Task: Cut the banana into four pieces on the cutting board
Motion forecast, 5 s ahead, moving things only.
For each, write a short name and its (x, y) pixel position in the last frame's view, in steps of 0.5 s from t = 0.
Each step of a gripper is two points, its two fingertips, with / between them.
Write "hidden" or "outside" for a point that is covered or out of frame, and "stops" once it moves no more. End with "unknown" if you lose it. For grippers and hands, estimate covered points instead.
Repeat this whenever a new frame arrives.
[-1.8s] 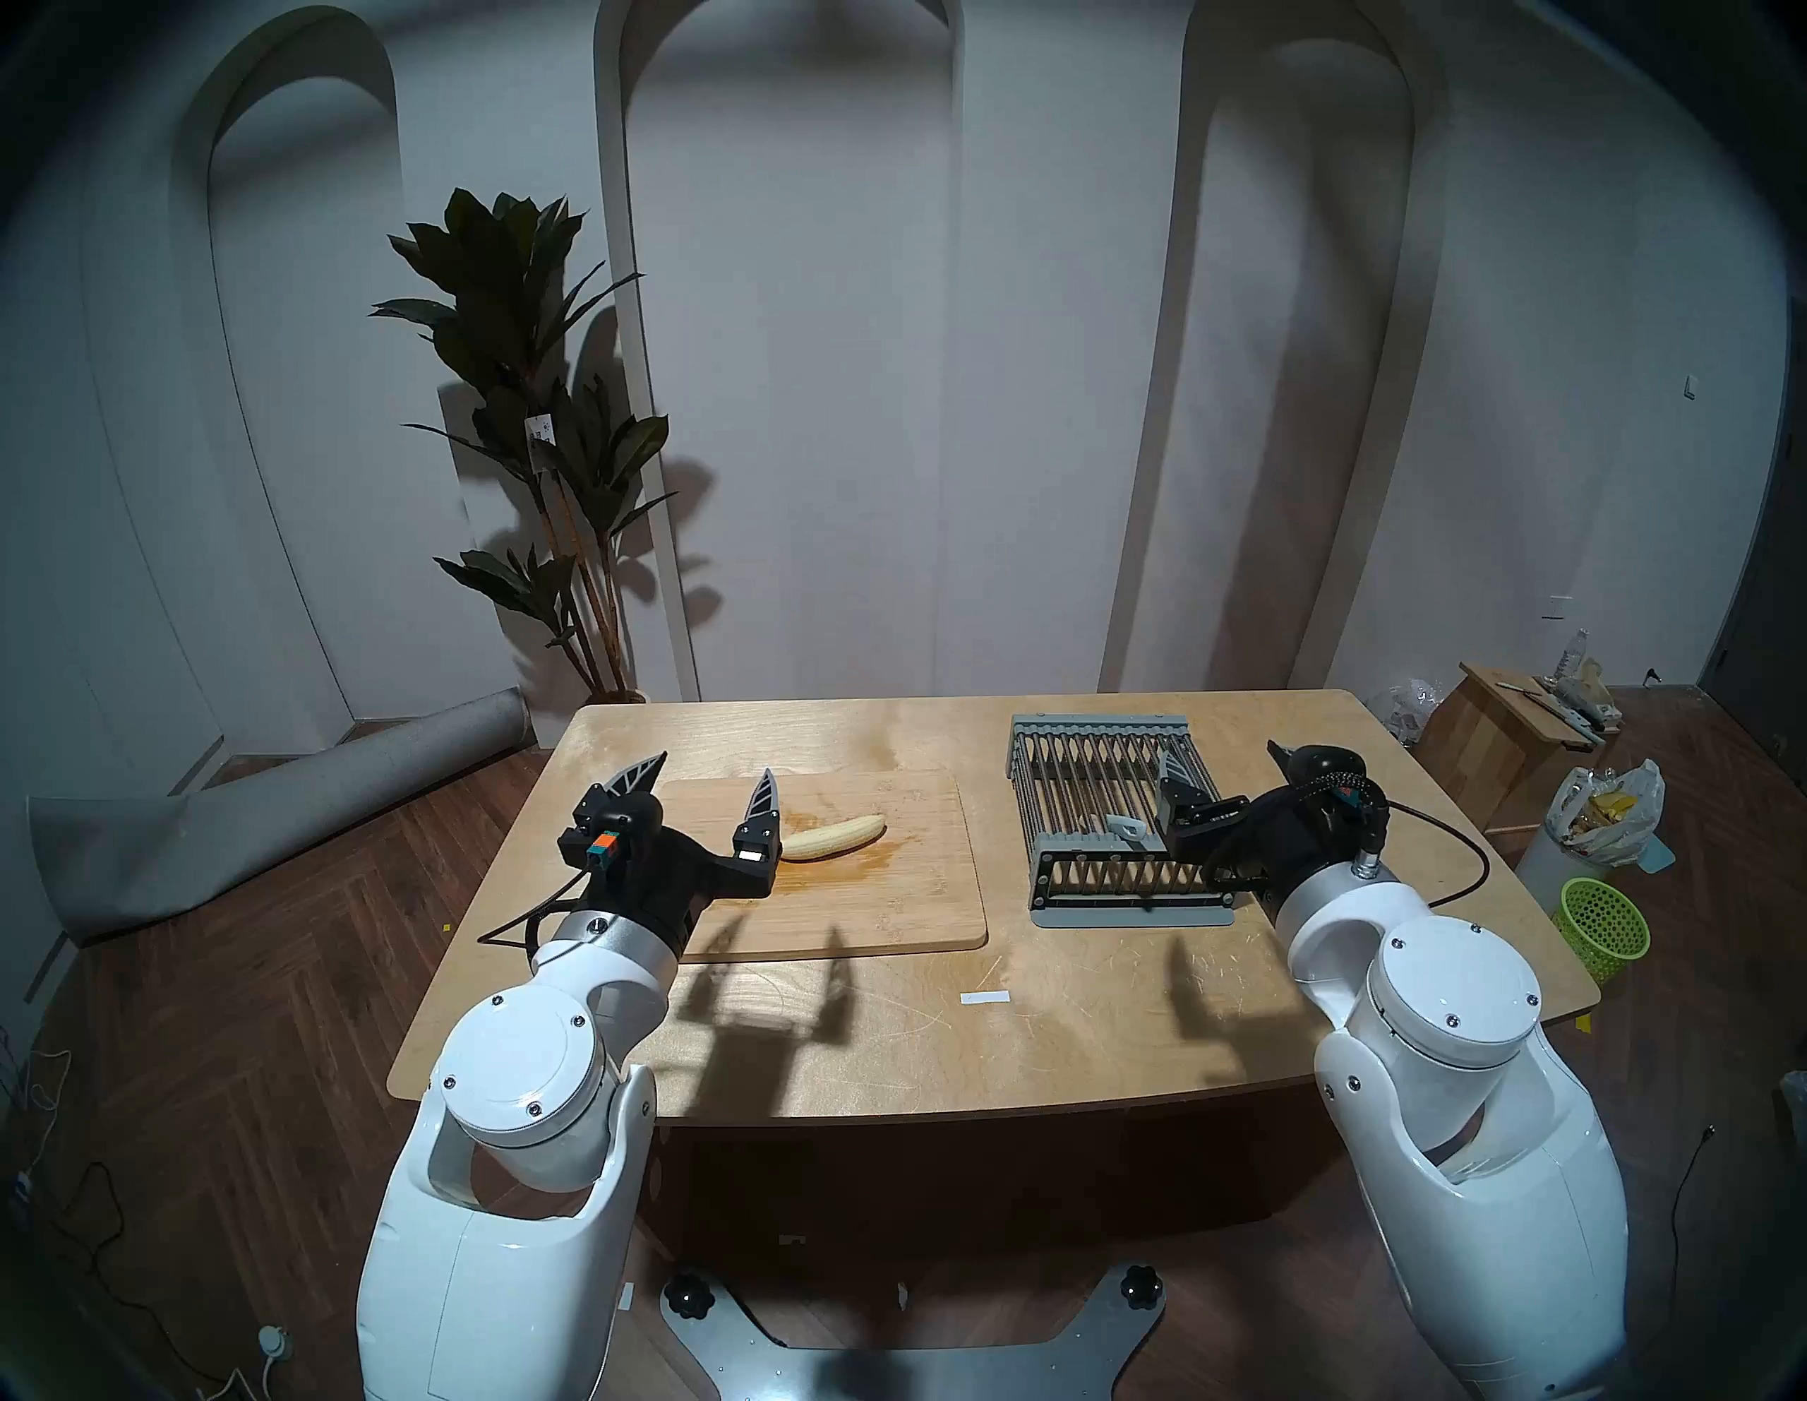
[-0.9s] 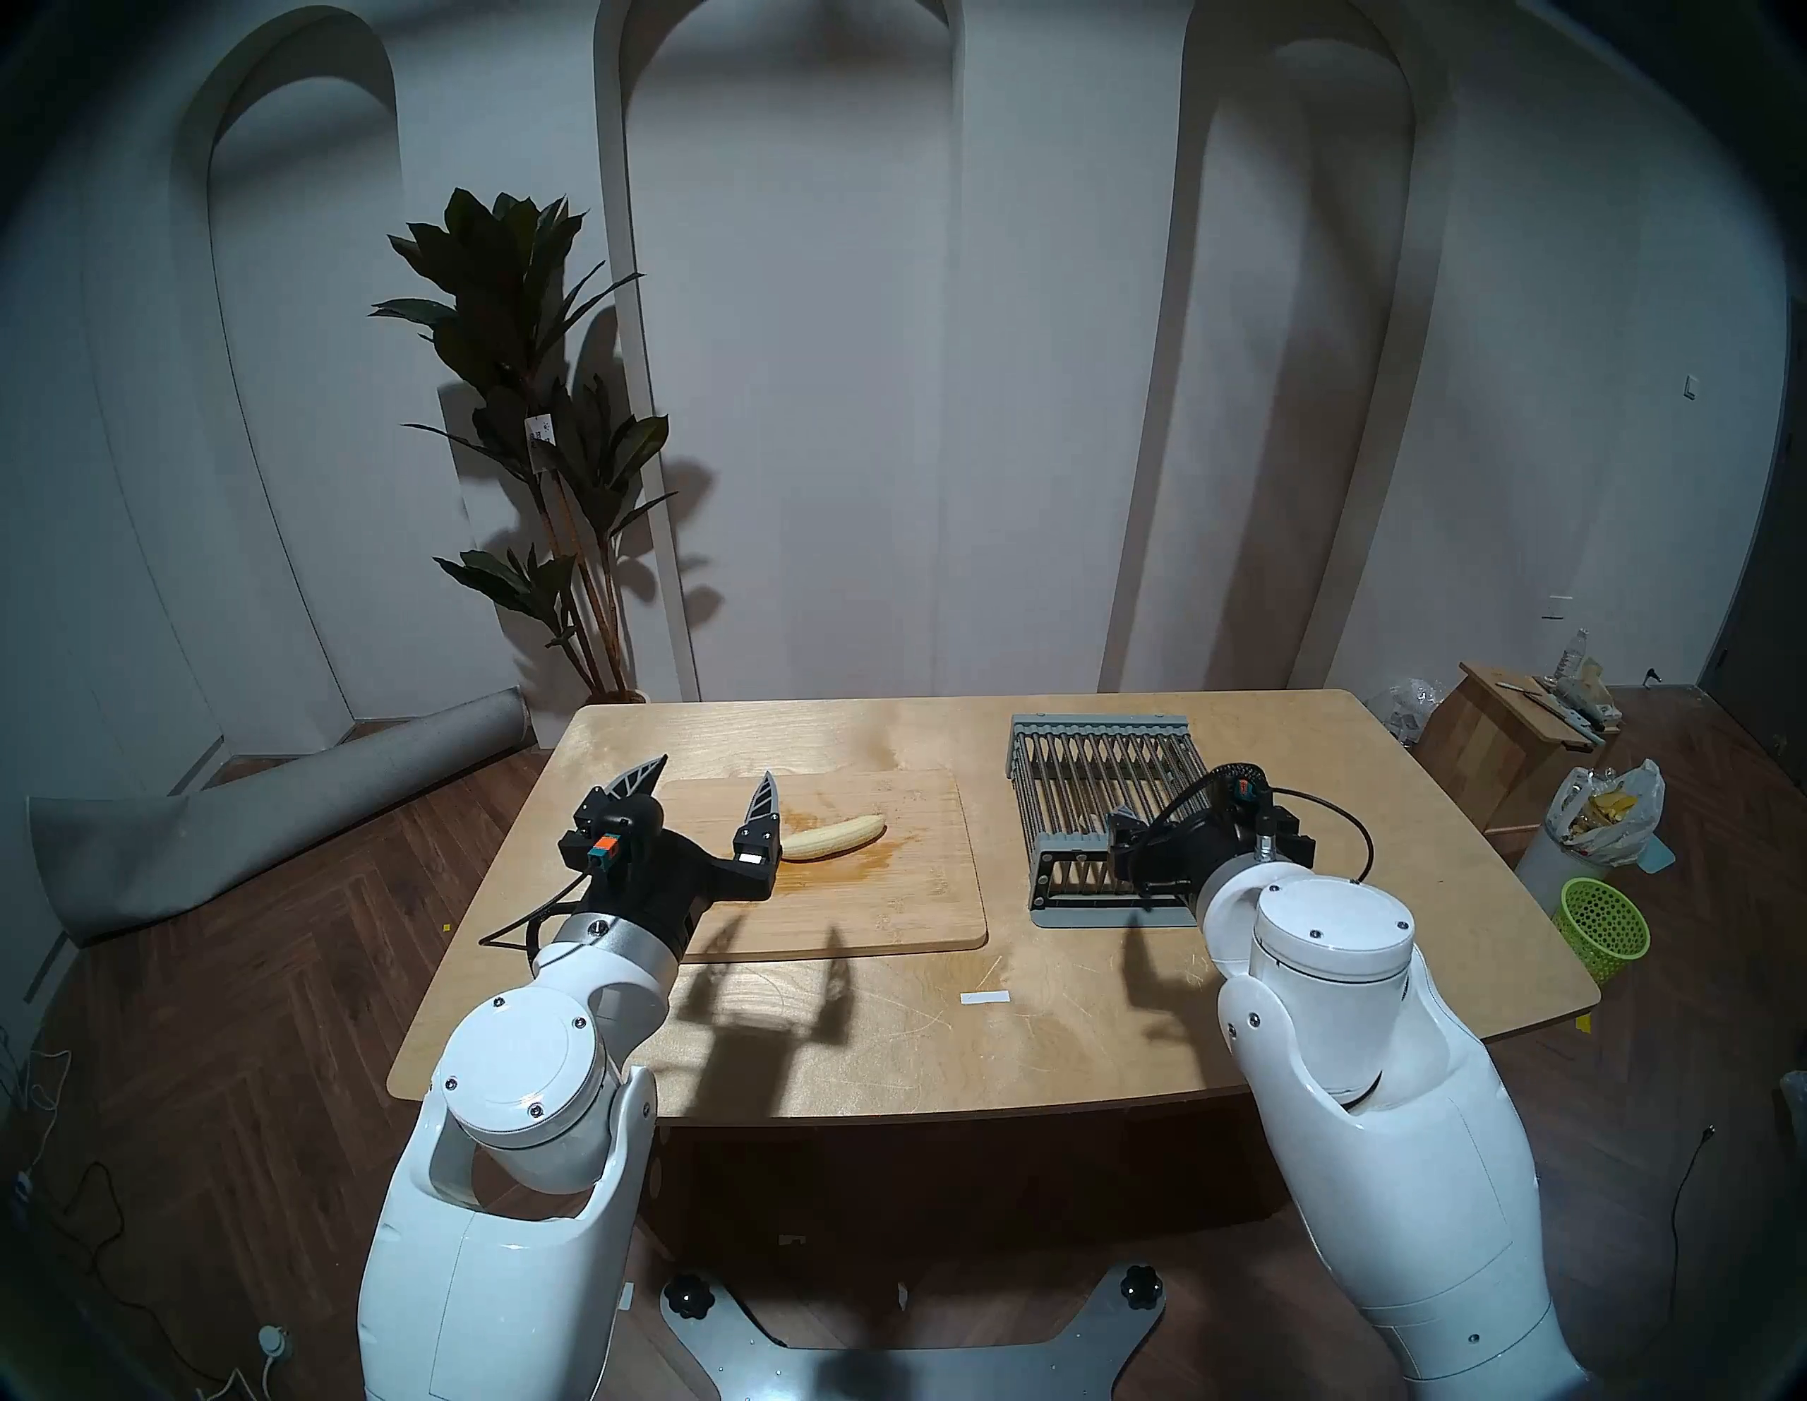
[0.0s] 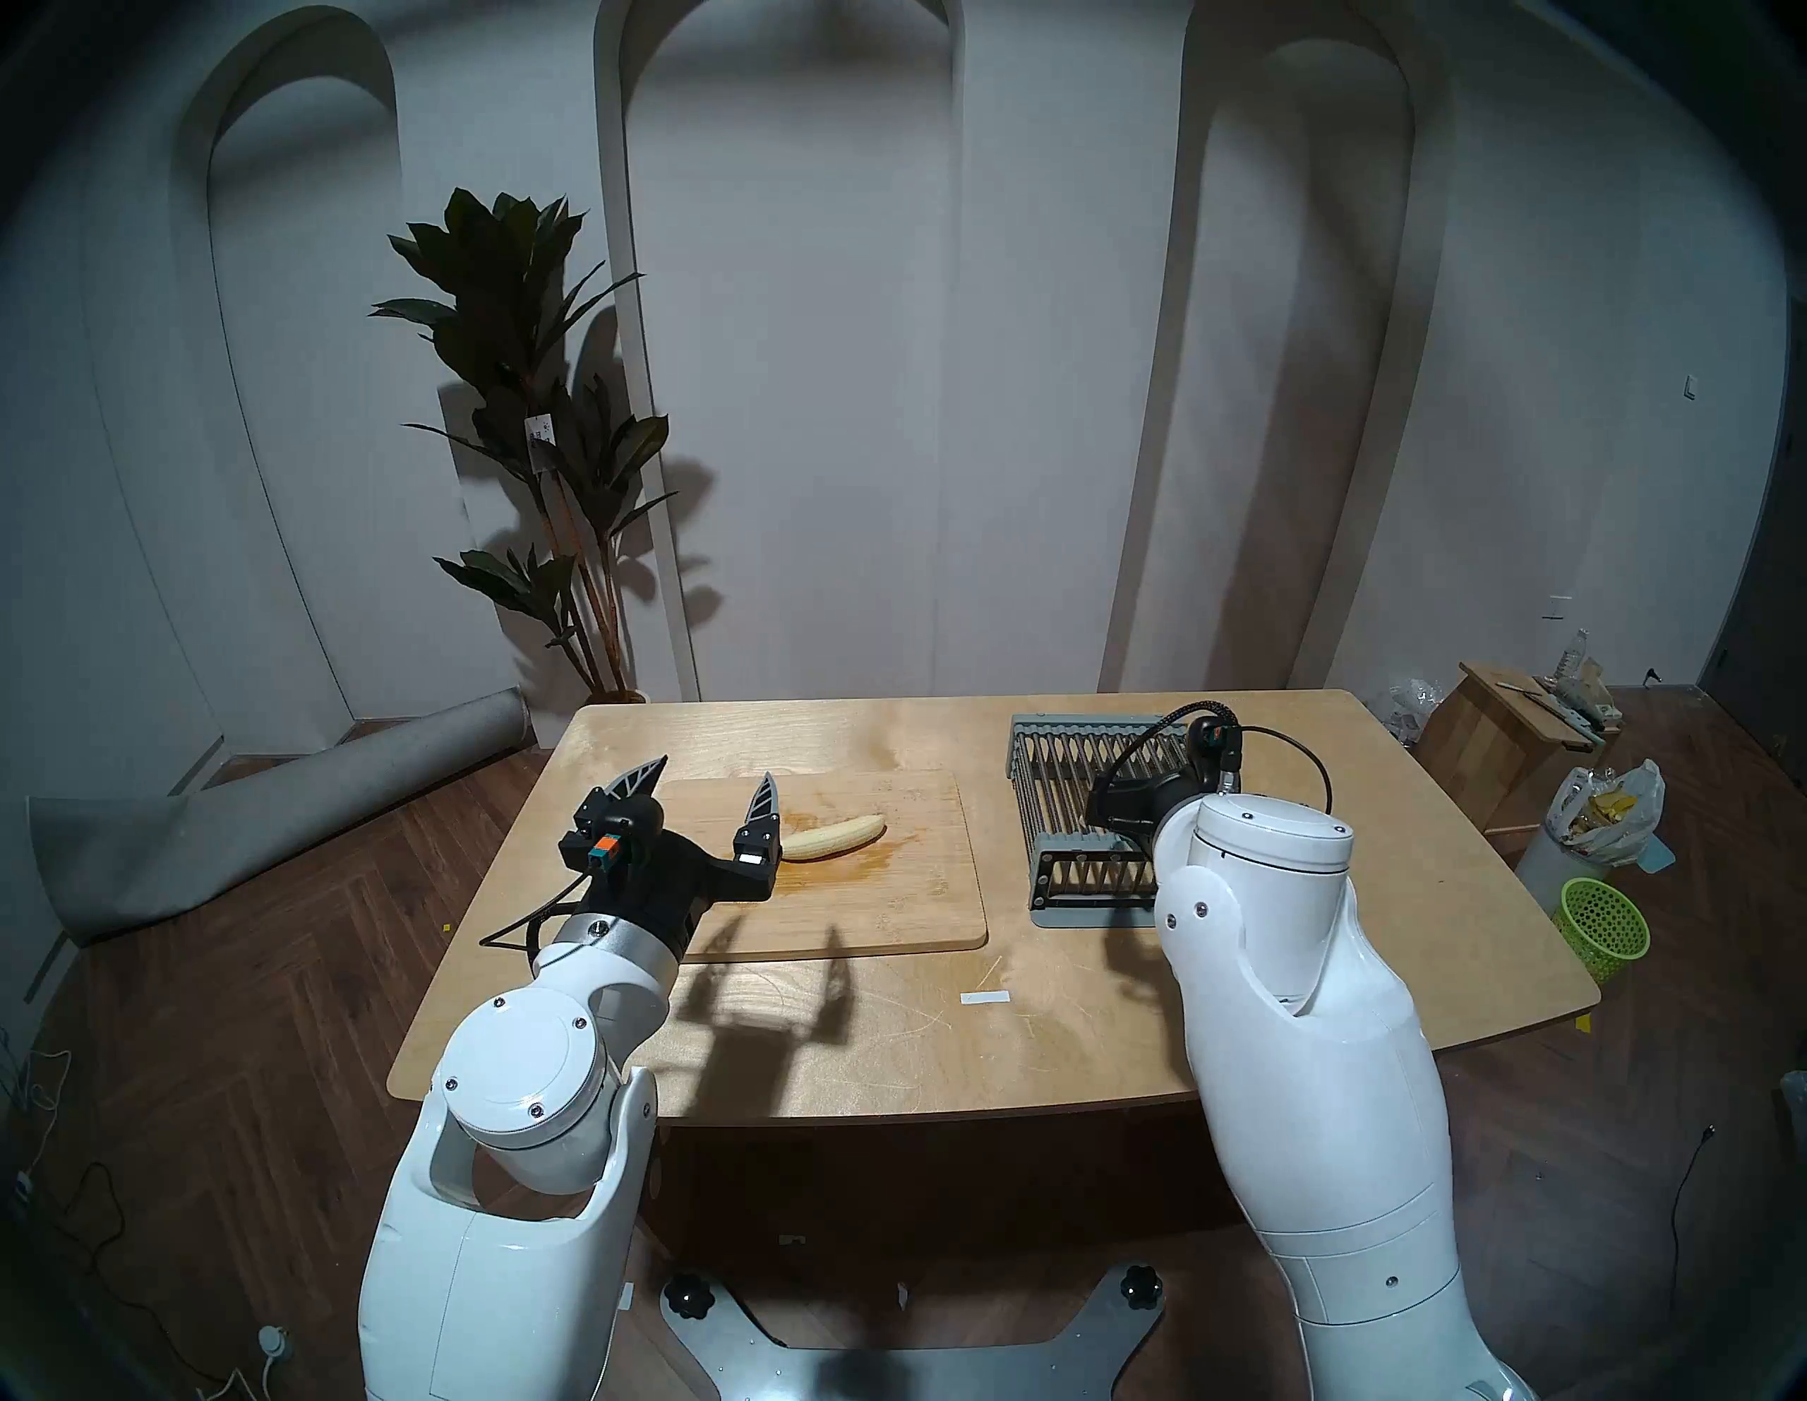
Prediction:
robot's right gripper: (1191, 797)/(1104, 783) (1172, 807)/(1087, 795) (1176, 811)/(1093, 801) (1171, 821)/(1090, 810) (1166, 823)/(1086, 813) (1151, 818)/(1072, 810) (1143, 818)/(1065, 811) (1113, 814)/(1105, 813) (1118, 806)/(1108, 804) (1121, 778)/(1111, 776) (1134, 744)/(1124, 742)

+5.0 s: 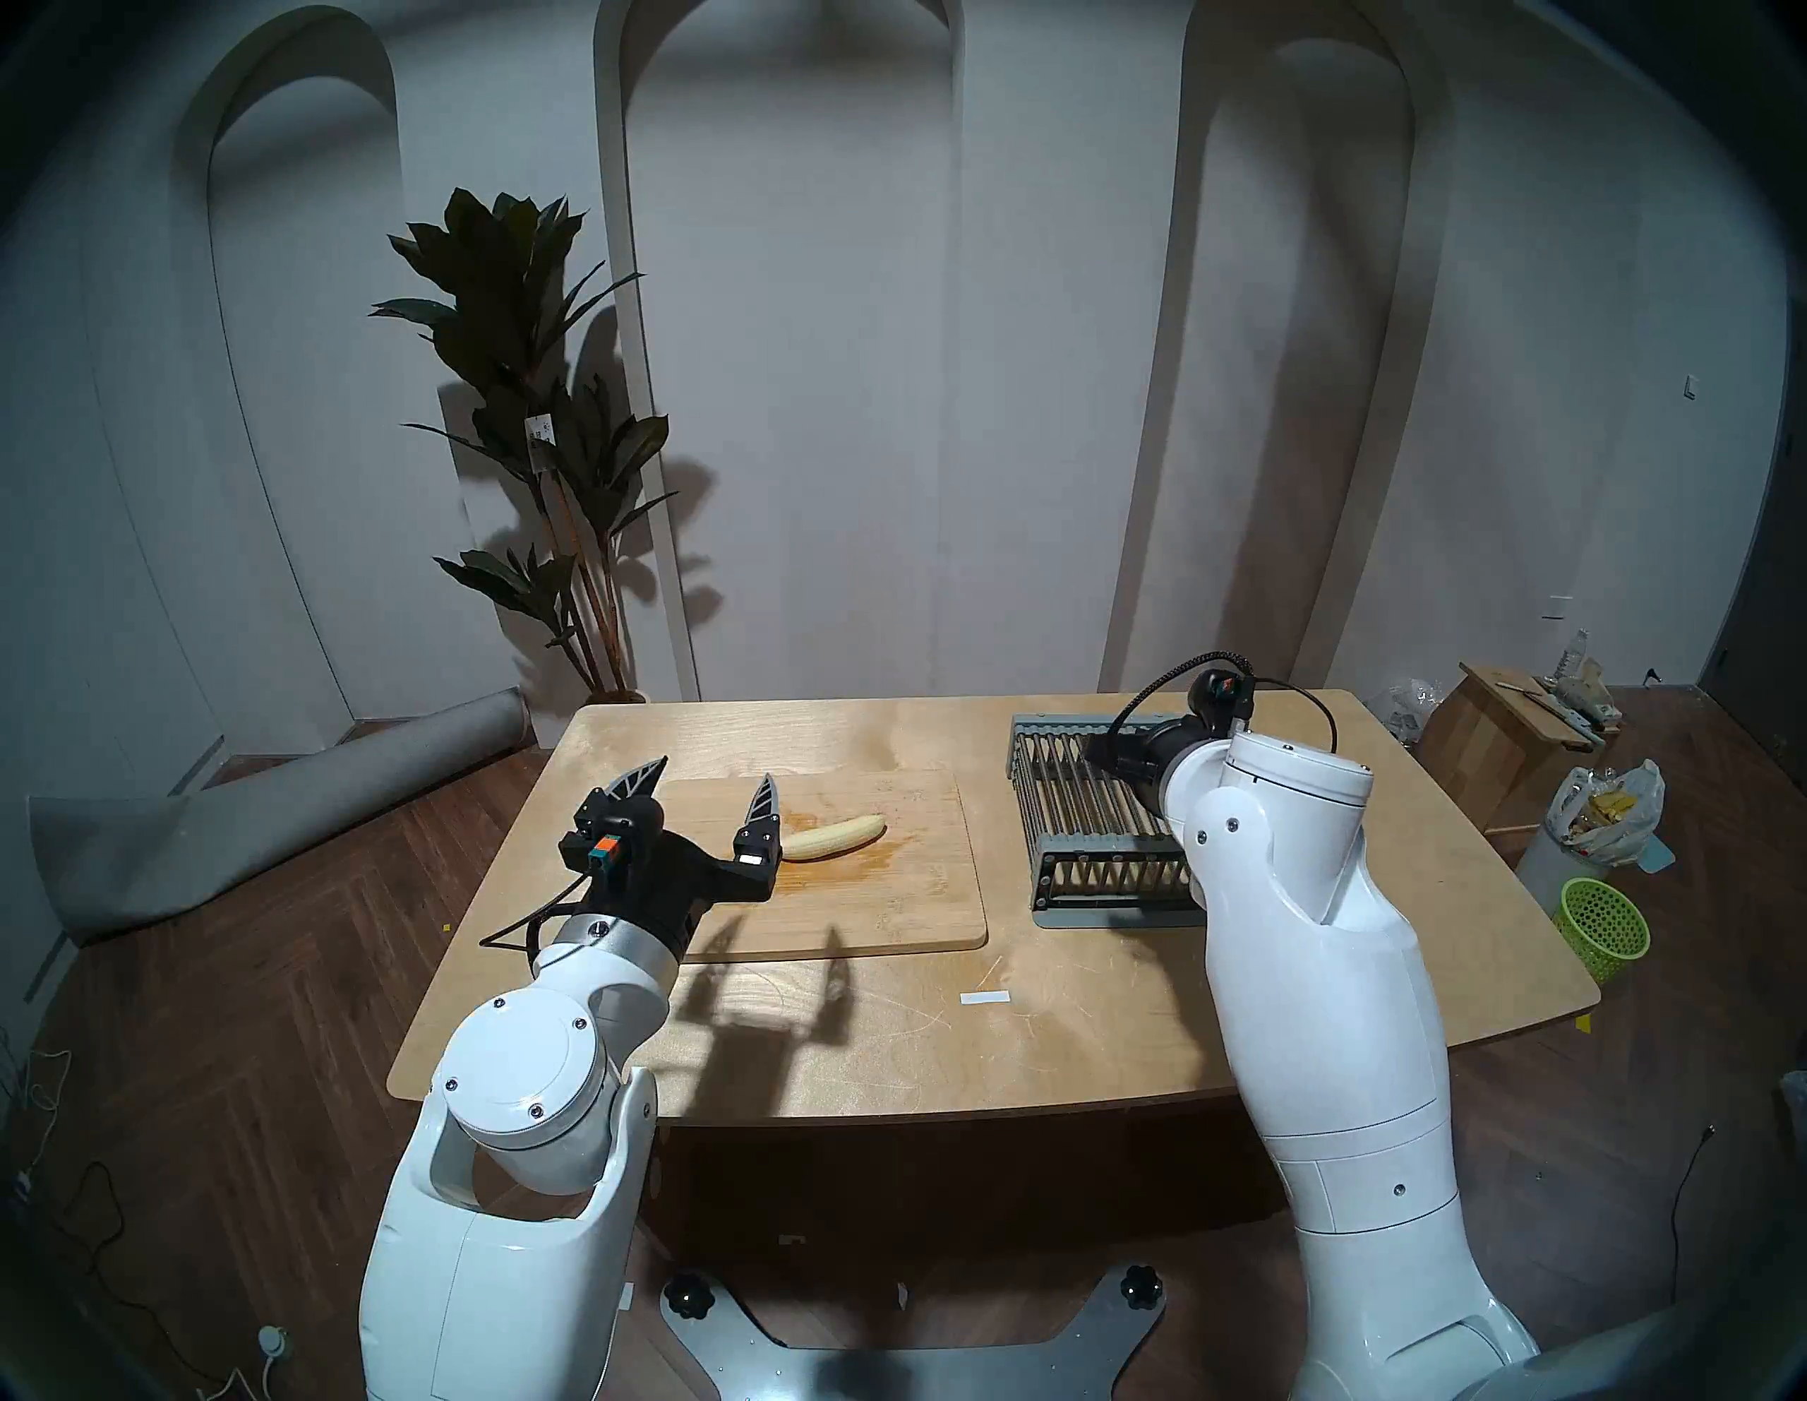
knife with light blue handle: hidden hidden hidden (994, 698) (950, 737) (890, 795) (871, 815) (858, 817) (844, 819) (858, 792) (878, 757)
robot's left gripper: (660, 768)/(756, 781) (660, 768)/(756, 781) (653, 765)/(749, 778) (496, 648)/(600, 659) (493, 617)/(586, 639) (542, 610)/(619, 634) (668, 606)/(670, 607) (702, 615)/(703, 615) (675, 613)/(676, 614) (655, 627)/(656, 627) (678, 649)/(678, 649)
robot's right gripper: (1134, 744)/(1124, 742) (1127, 698)/(1117, 696) (1058, 668)/(1048, 669) (1001, 693)/(992, 696) (959, 730)/(950, 735) (897, 798)/(887, 804) (875, 817)/(865, 824) (880, 843)/(872, 851) (850, 830)/(842, 838) (877, 743)/(866, 746) (886, 779)/(875, 780)

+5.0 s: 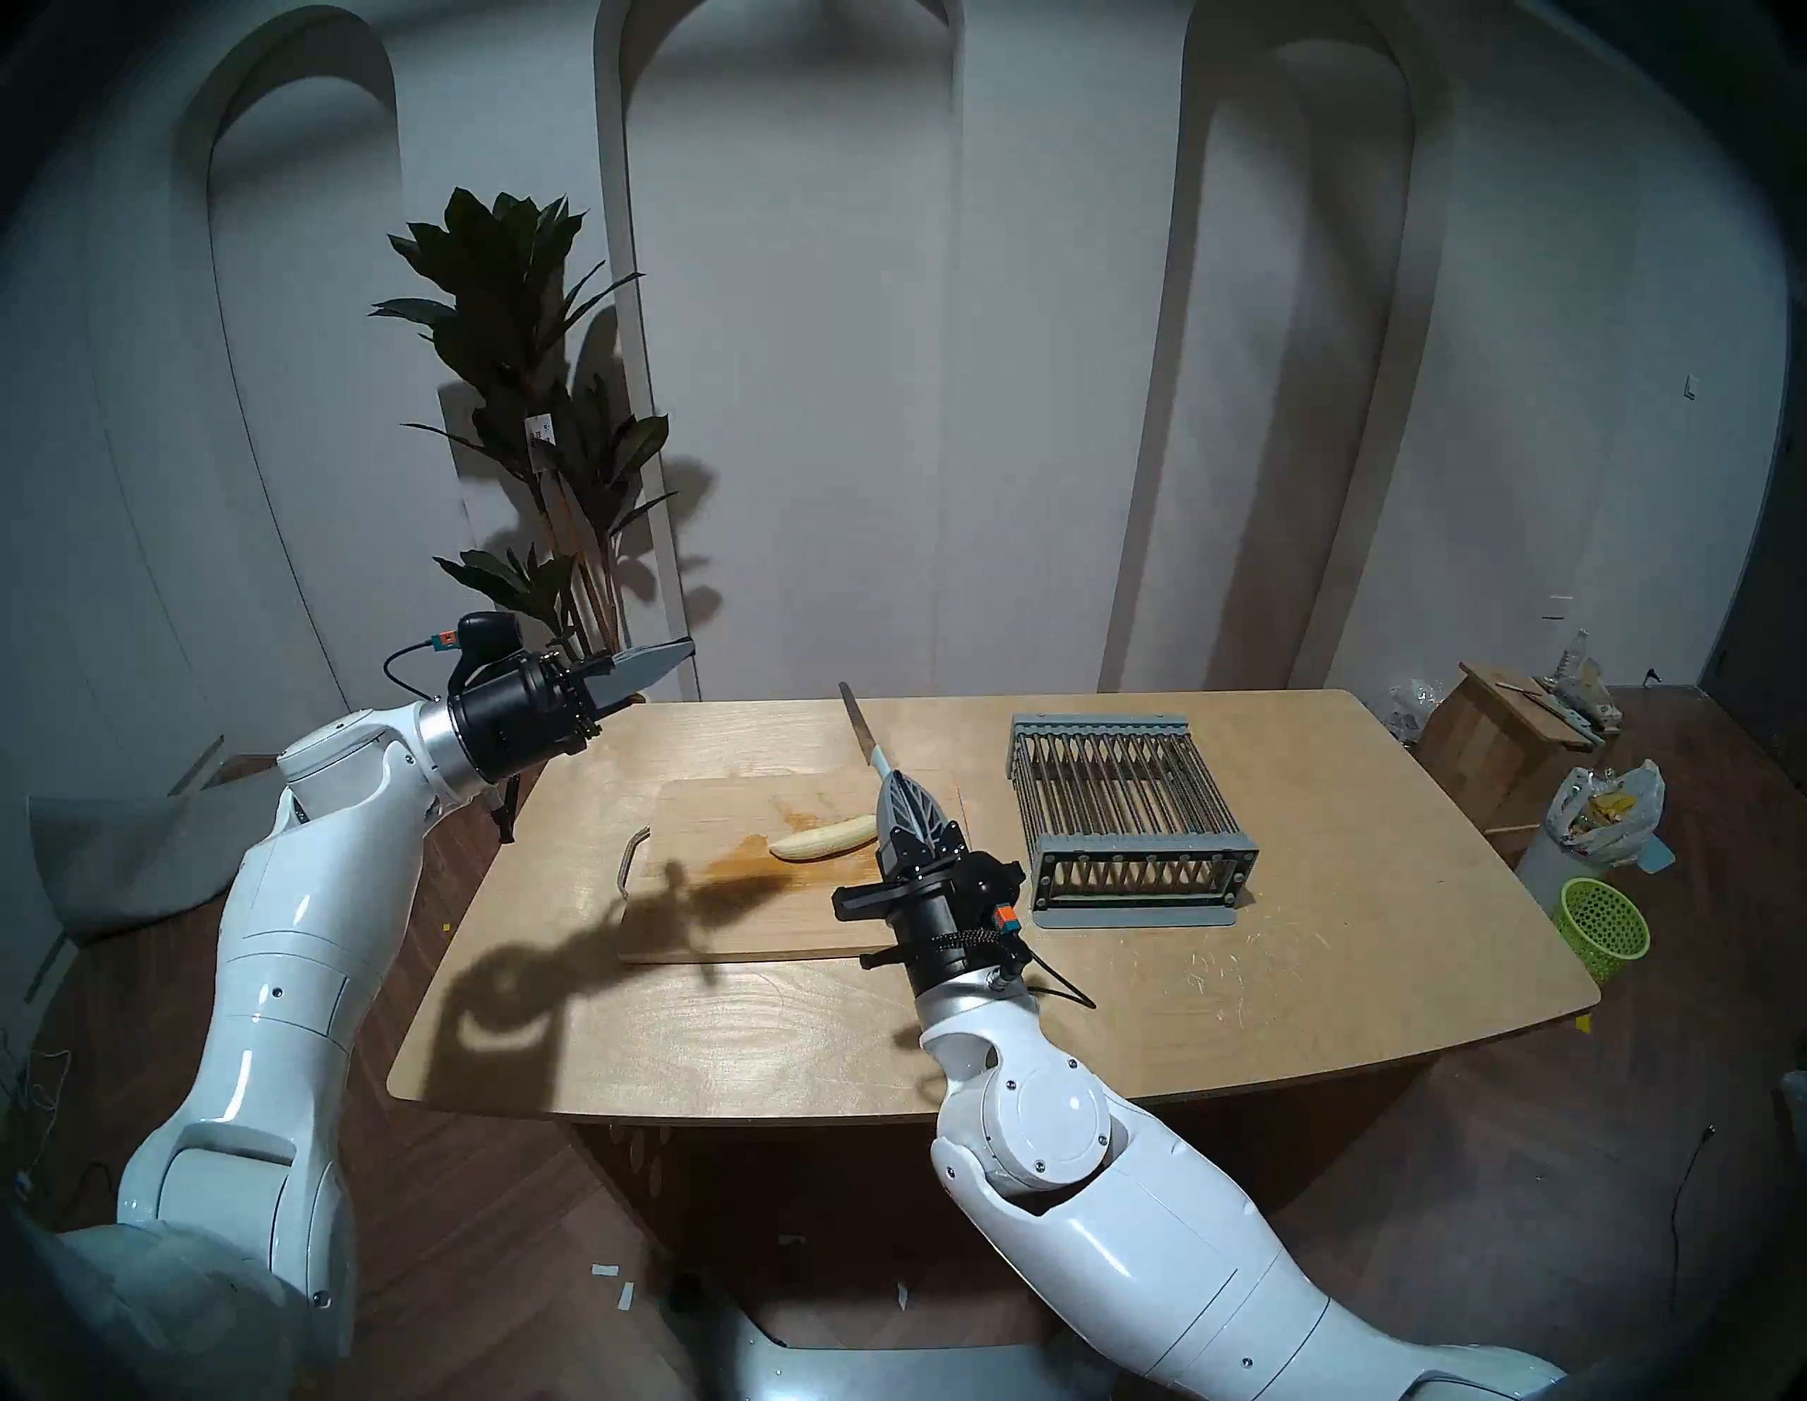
knife with light blue handle: (878, 757) (861, 783) (844, 810) (827, 836) (824, 840) (822, 844) (819, 847) (828, 849) (834, 855) (835, 865) (838, 878)
robot's left gripper: (678, 649)/(678, 649) (693, 639)/(693, 639) (717, 639)/(718, 639) (788, 670)/(789, 671) (808, 733)/(808, 734) (811, 787)/(811, 788) (818, 801)/(818, 802) (830, 818)/(830, 819) (835, 838)/(836, 839) (837, 848)/(837, 849) (836, 868)/(837, 870)
robot's right gripper: (886, 779)/(875, 780) (904, 801)/(894, 803) (872, 844)/(862, 847) (836, 847)/(826, 850) (833, 845)/(823, 848) (834, 850)/(824, 853) (822, 855)/(812, 858) (826, 855)/(816, 858) (837, 860)/(828, 863) (838, 870)/(830, 873) (843, 886)/(834, 889)

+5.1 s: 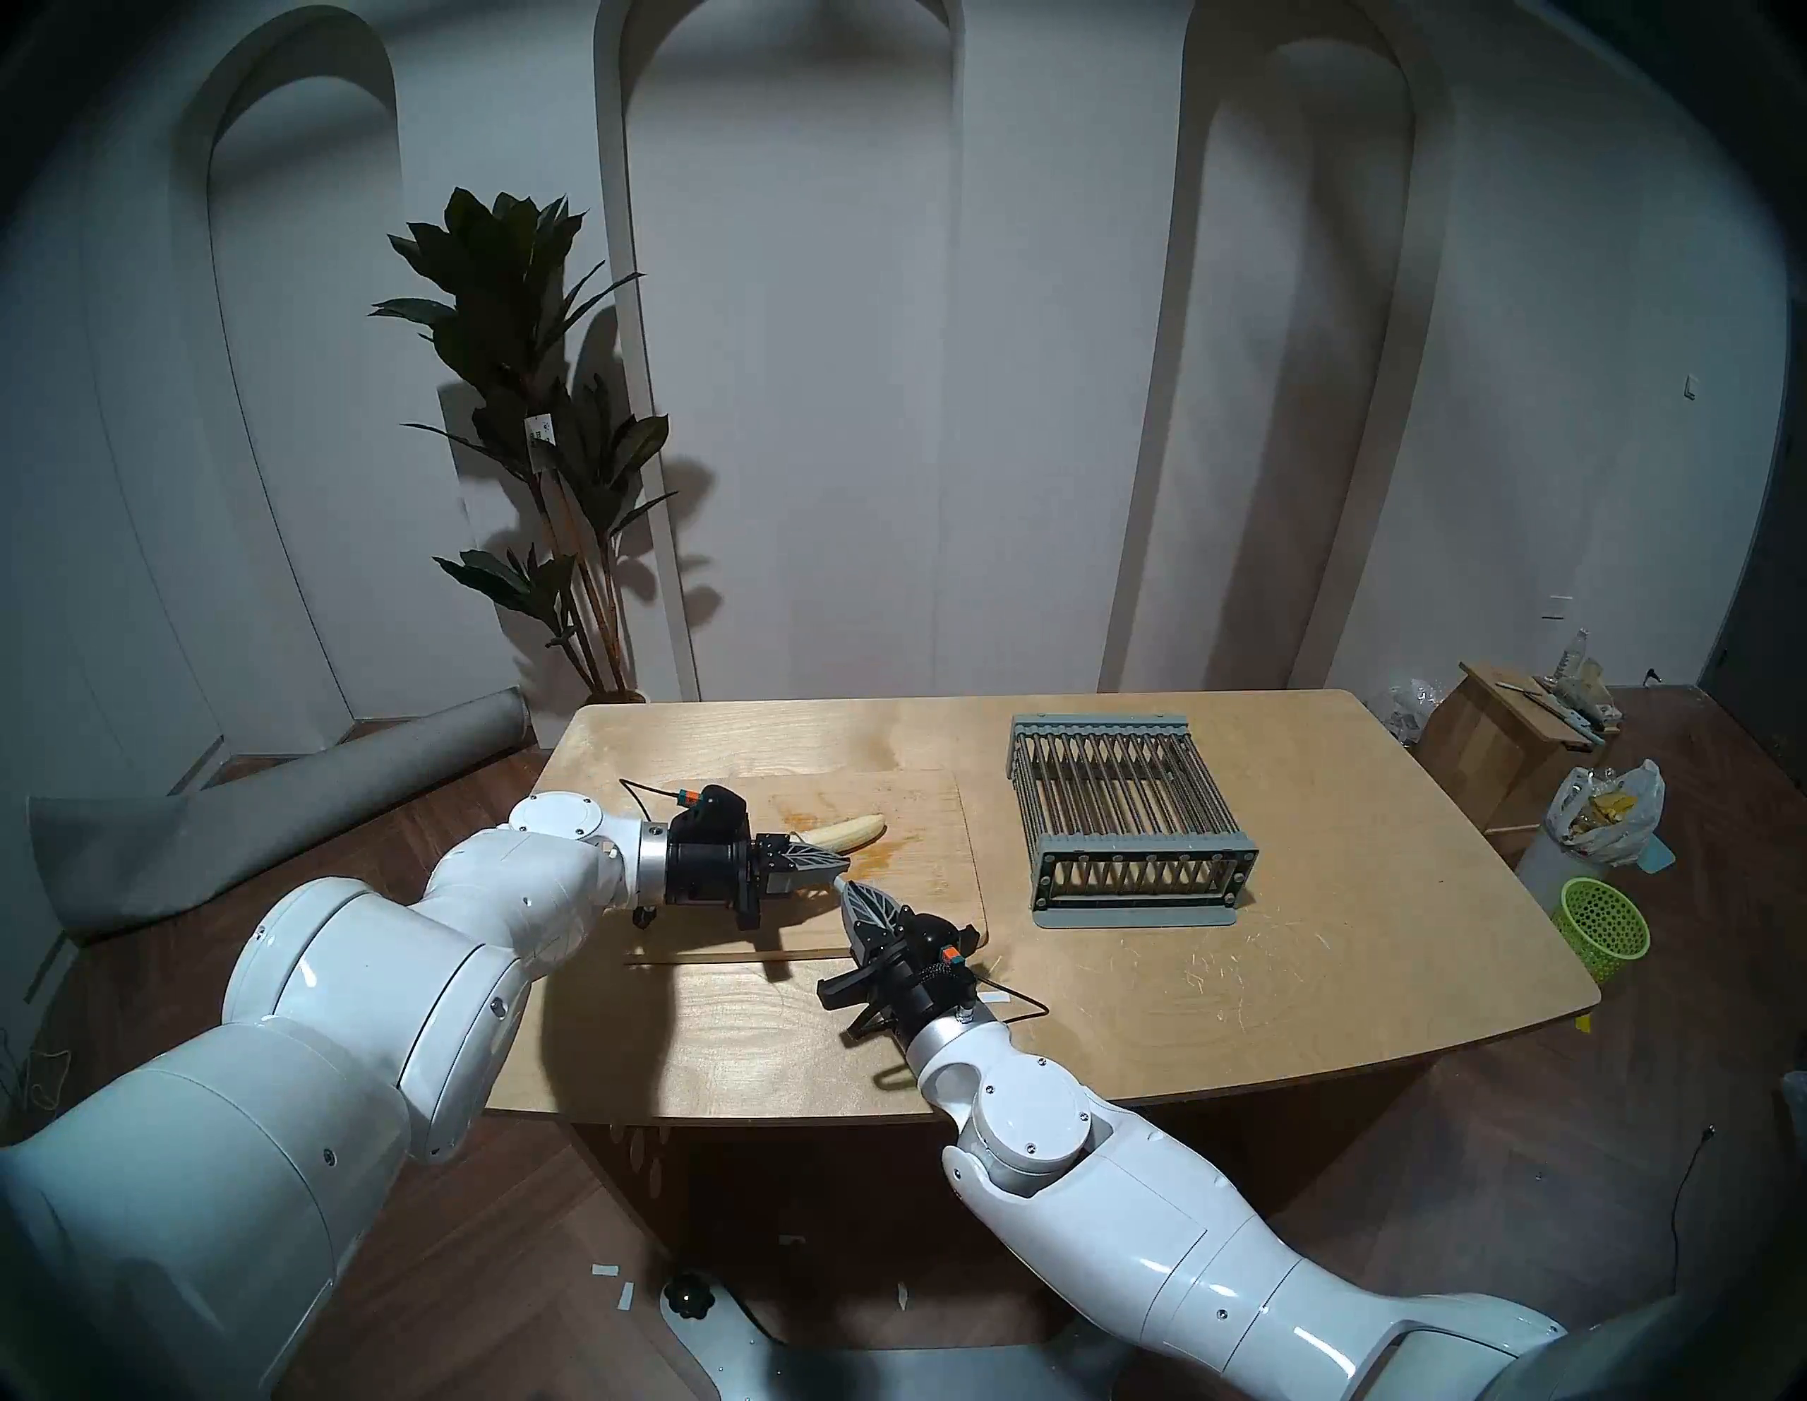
knife with light blue handle: (839, 881) (839, 884) (833, 877) (833, 868) (839, 857) (846, 846) (850, 841) (850, 847) (850, 853) (864, 845) (875, 849)
robot's left gripper: (836, 870)/(837, 872) (834, 876)/(834, 877) (827, 872)/(827, 873) (807, 839)/(807, 841) (796, 823)/(797, 825) (799, 807)/(800, 808) (811, 795)/(811, 796) (849, 792)/(849, 794) (866, 795)/(866, 796) (863, 808)/(864, 809) (871, 832)/(871, 833)
robot's right gripper: (843, 888)/(835, 891) (846, 892)/(838, 895) (844, 890)/(836, 893) (847, 873)/(838, 873) (834, 853)/(826, 853) (836, 857)/(828, 860) (876, 837)/(868, 841) (869, 856)/(860, 860) (858, 856)/(851, 859) (870, 846)/(862, 849) (877, 850)/(869, 853)

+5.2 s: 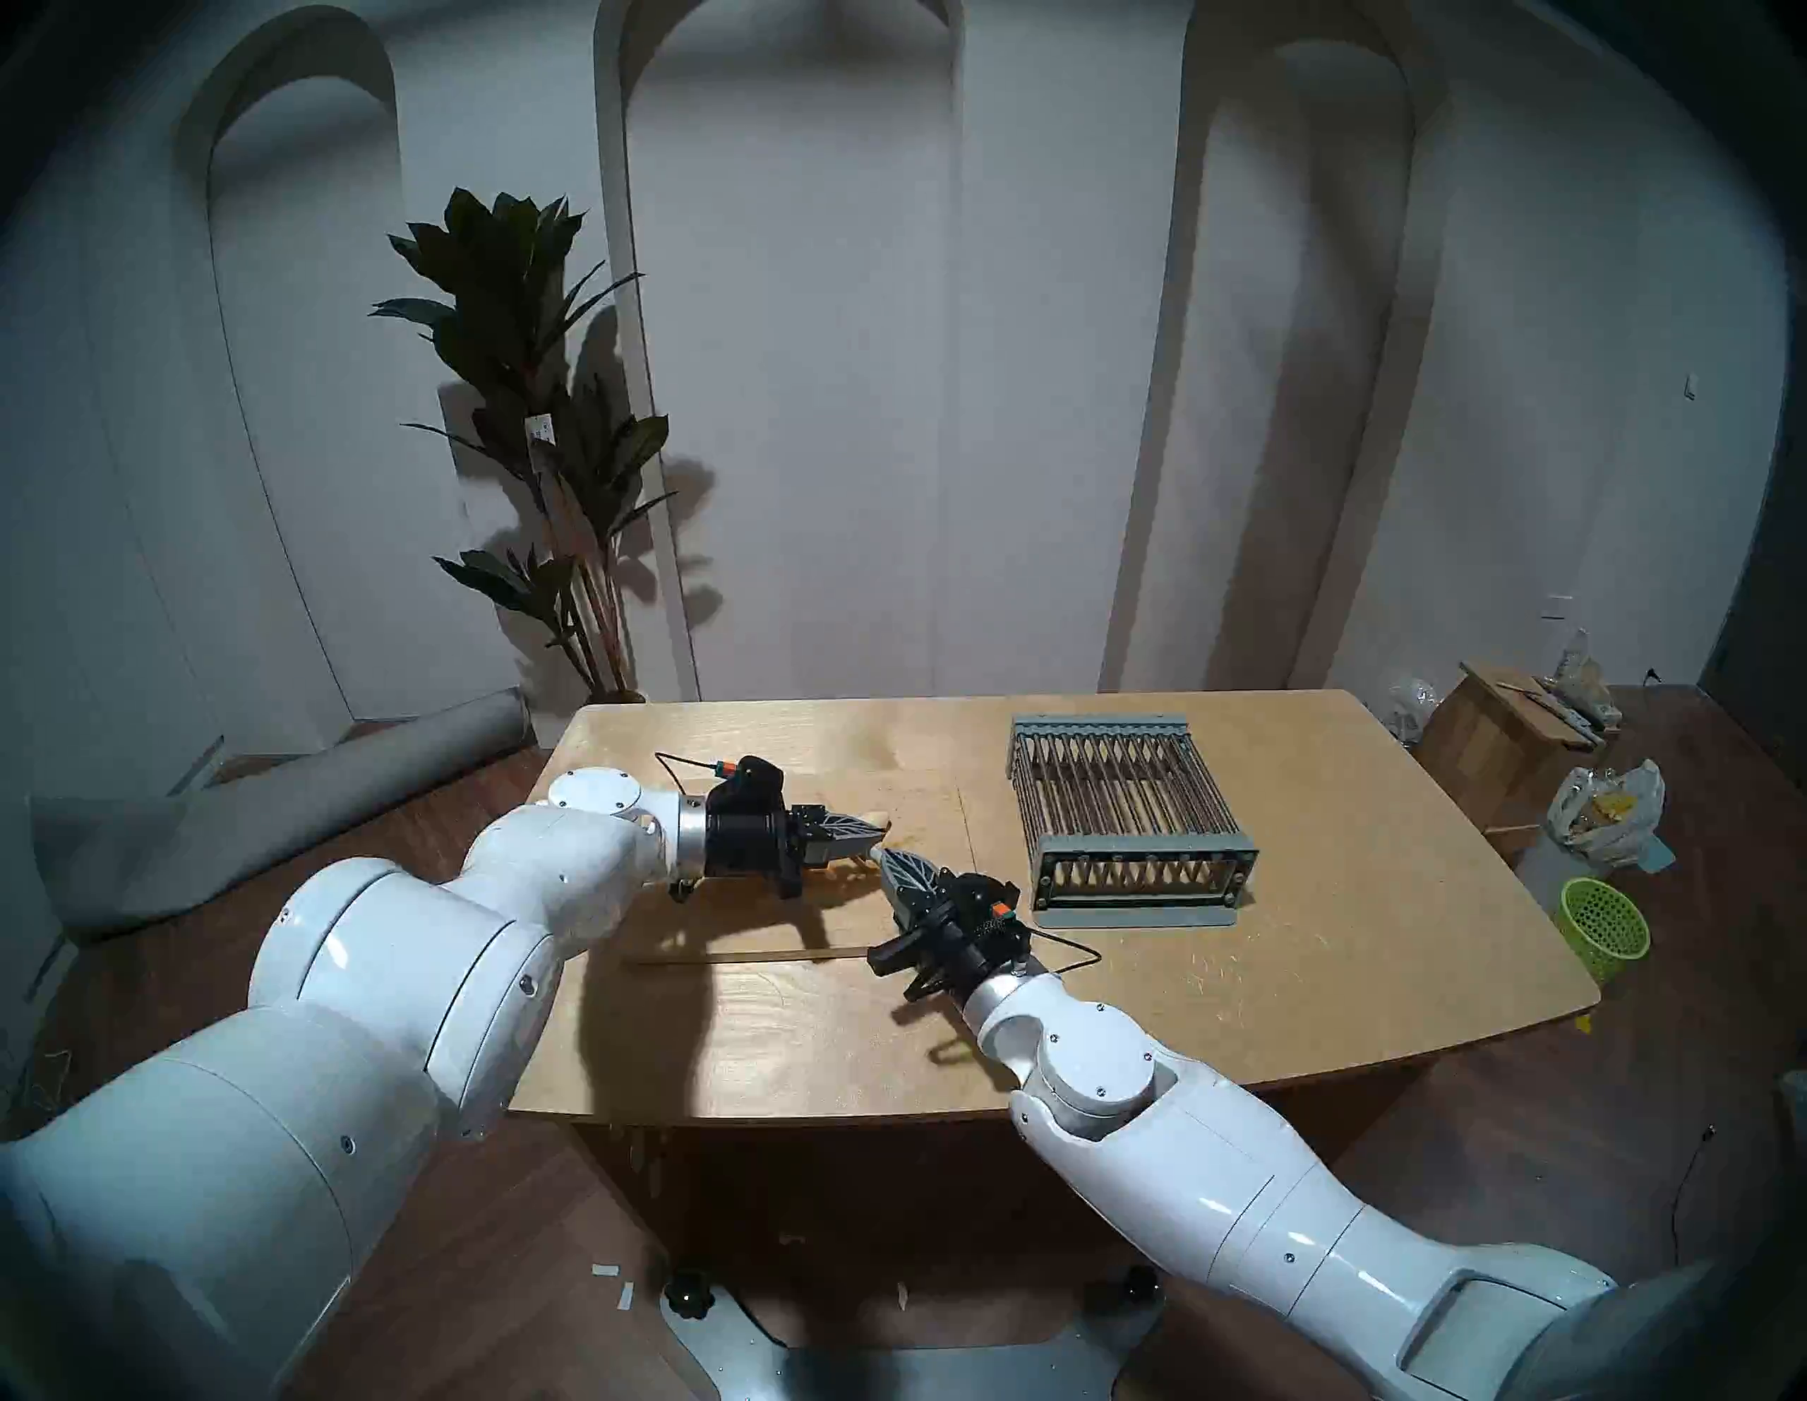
knife with light blue handle: (878, 853) (878, 864) (880, 872) (871, 867) (864, 858) (872, 847) (890, 834) (905, 834) (911, 832) stops
robot's left gripper: (872, 839)/(872, 840) (872, 854)/(873, 855) (875, 868)/(876, 870) (868, 858)/(869, 860) (835, 798)/(836, 799) (829, 797)/(830, 798) (850, 786)/(851, 787) (883, 777)/(884, 778) (898, 776)/(899, 777) (899, 782)/(899, 783) (887, 787)/(888, 788)
robot's right gripper: (878, 855)/(871, 858) (879, 866)/(871, 869) (881, 877)/(874, 879) (878, 871)/(870, 874) (873, 859)/(866, 861) (880, 840)/(873, 841) (906, 834)/(899, 835) (923, 834)/(916, 836) (902, 847)/(895, 850) (927, 822)/(920, 825) (910, 814)/(903, 817)

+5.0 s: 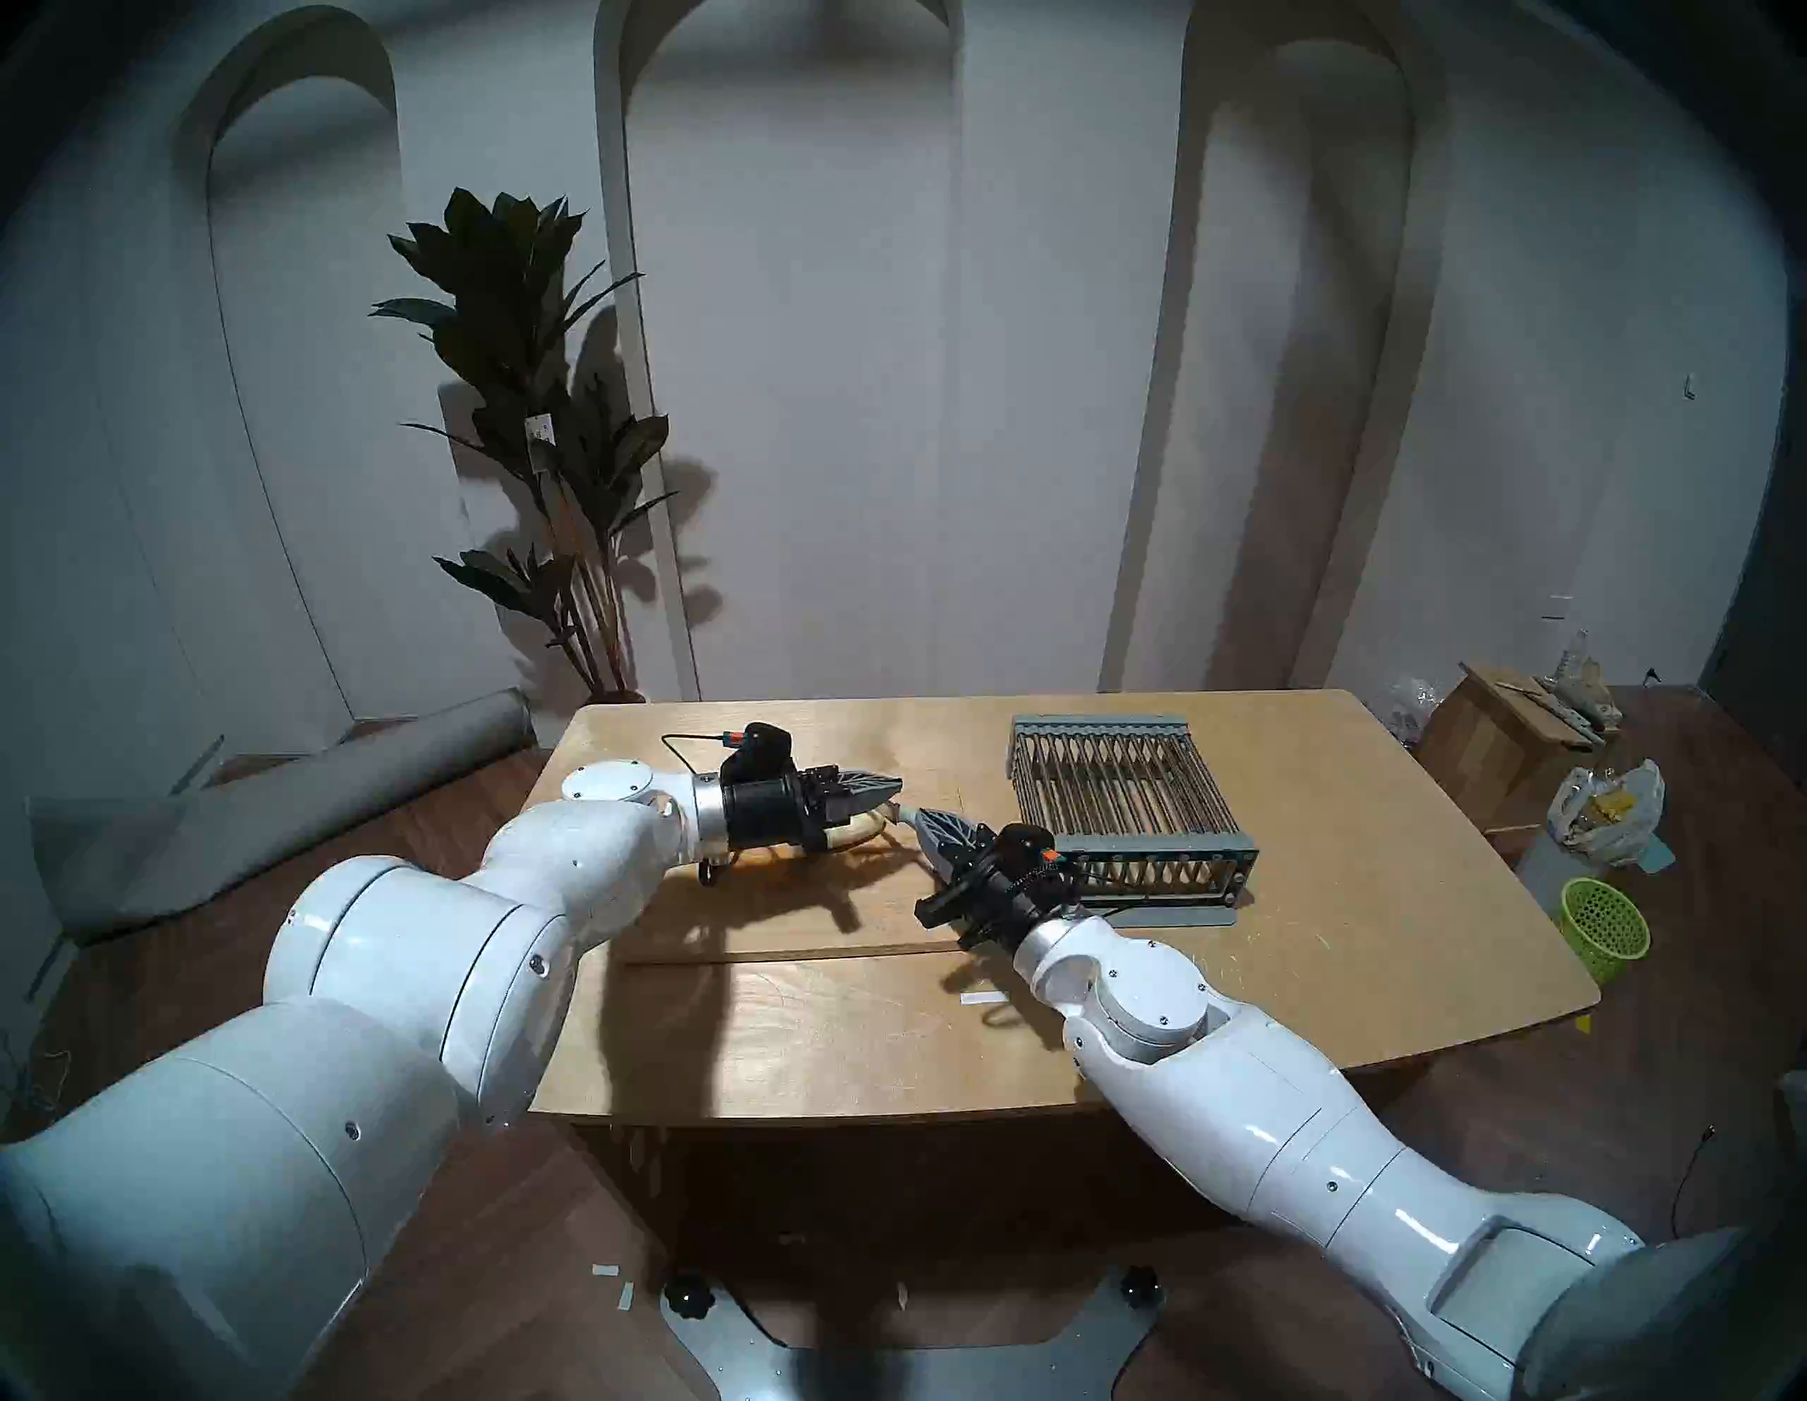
knife with light blue handle: (906, 819) (892, 825) (889, 836) (891, 846) (899, 851) (898, 848) (894, 841) (884, 837) (854, 836) (874, 805) (894, 775)
robot's left gripper: (887, 787)/(888, 788) (889, 786)/(890, 787) (899, 824)/(900, 825) (886, 836)/(887, 837) (892, 841)/(893, 842) (876, 804)/(877, 805) (770, 554)/(772, 555) (718, 516)/(719, 516) (723, 512)/(724, 512) (693, 493)/(694, 493) (600, 446)/(644, 456)
robot's right gripper: (910, 814)/(903, 817) (894, 822)/(887, 825) (892, 839)/(885, 842) (896, 844)/(890, 847) (904, 847)/(898, 849) (901, 838)/(895, 840) (902, 836)/(895, 838) (895, 836)/(889, 836) (866, 838)/(860, 841) (895, 790)/(889, 795) (893, 772)/(886, 777)

